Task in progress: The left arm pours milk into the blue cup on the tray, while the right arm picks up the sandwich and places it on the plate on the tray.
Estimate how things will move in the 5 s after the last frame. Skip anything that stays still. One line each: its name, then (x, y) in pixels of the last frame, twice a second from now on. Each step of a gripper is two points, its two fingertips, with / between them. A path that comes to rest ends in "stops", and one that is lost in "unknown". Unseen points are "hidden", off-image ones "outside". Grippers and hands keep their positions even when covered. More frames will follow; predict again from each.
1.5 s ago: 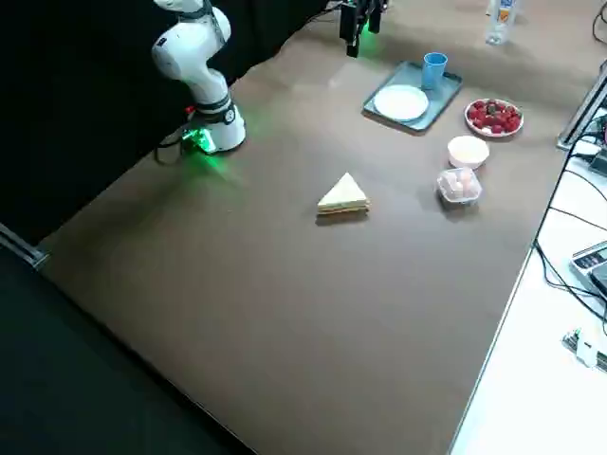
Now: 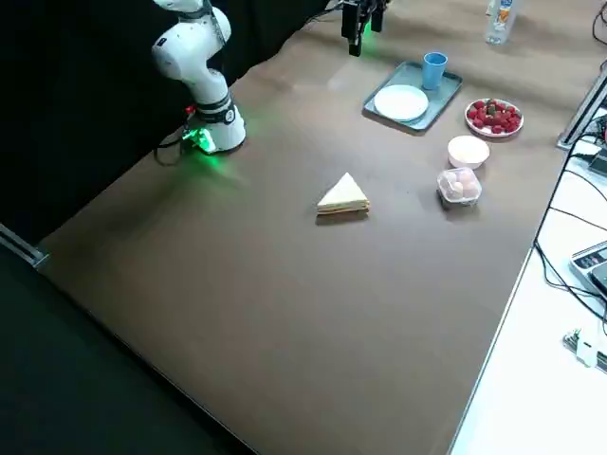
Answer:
robot's left gripper: outside outside outside outside outside outside outside outside/(513, 1) (494, 2)/(511, 5) (496, 4)/(508, 6) outside
robot's right gripper: (355, 55)/(374, 33) (355, 55)/(374, 33) (362, 51)/(379, 30) (361, 45)/(377, 24) (356, 46)/(372, 25) (354, 47)/(371, 26) (346, 73)/(363, 52) (349, 146)/(363, 123) (344, 201)/(352, 174) (345, 208)/(350, 183) (344, 207)/(348, 186)

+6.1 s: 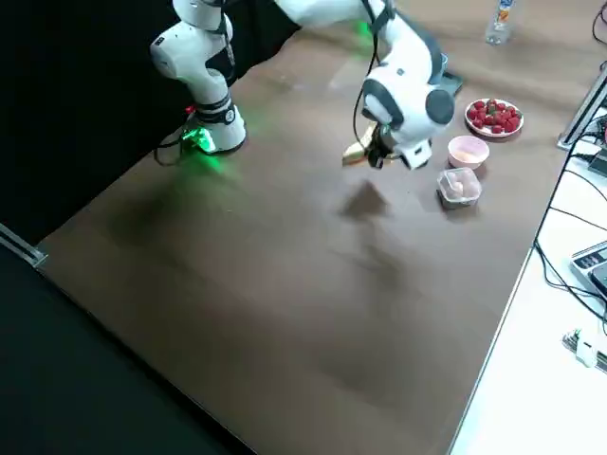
triangular sandwich: (369, 149) (386, 122) (403, 94) (409, 87) (409, 93) (408, 99) stops
robot's left gripper: outside outside outside (460, 11)/(475, 12) (458, 25)/(472, 26) (458, 28)/(472, 29) (456, 29)/(469, 32) (465, 14)/(479, 16) outside outside outside
robot's right gripper: (369, 153)/(370, 149) (401, 81)/(402, 78) (408, 74)/(410, 72) (410, 91)/(412, 89) (410, 96)/(417, 86) (416, 94)/(425, 80) (415, 100)/(423, 83) (400, 54)/(415, 32) (382, 48)/(400, 26) (371, 50)/(392, 29) (373, 50)/(392, 29)

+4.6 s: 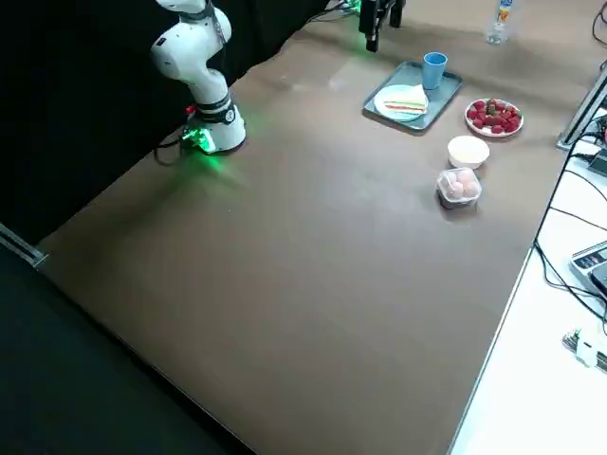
robot's left gripper: outside outside outside outside (485, 4)/(497, 7) (484, 3)/(502, 7) (485, 0)/(504, 4) outside outside outside outside

